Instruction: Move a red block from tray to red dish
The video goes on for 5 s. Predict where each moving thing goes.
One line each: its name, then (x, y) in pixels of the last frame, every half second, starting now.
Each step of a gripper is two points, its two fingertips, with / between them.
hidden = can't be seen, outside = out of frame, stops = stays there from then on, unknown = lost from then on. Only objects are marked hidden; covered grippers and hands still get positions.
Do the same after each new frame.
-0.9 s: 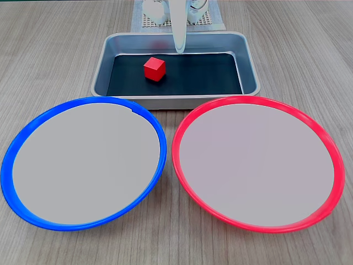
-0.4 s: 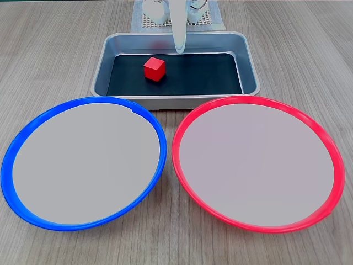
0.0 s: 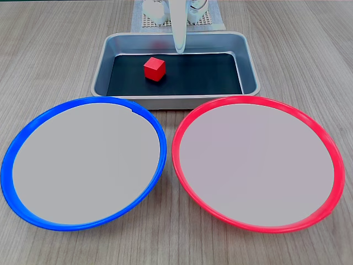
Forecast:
red block: (154, 69) (154, 69) (154, 69) (151, 68) (137, 61) (127, 57) (127, 57) (127, 57) (121, 57) (163, 61) (195, 97)
white robot gripper: (180, 53)/(180, 50) (180, 53)/(180, 50) (183, 40)/(184, 36) (170, 29)/(176, 25) (125, 67)/(154, 73) (133, 65)/(162, 70) (122, 30)/(148, 34) (109, 50)/(135, 55) (113, 58)/(131, 61) (154, 61)/(172, 66) (161, 59)/(173, 62)

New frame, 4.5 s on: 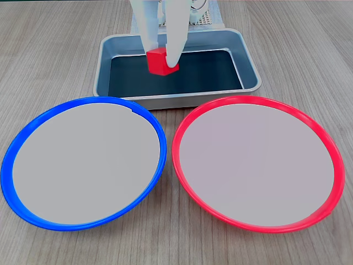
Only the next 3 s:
red block: (163, 61) (195, 97) (228, 133) (261, 168) stops
white robot gripper: (154, 61)/(172, 66) (161, 59)/(173, 62) (168, 58)/(174, 58) (175, 56)/(175, 54) (174, 55)/(173, 52) stops

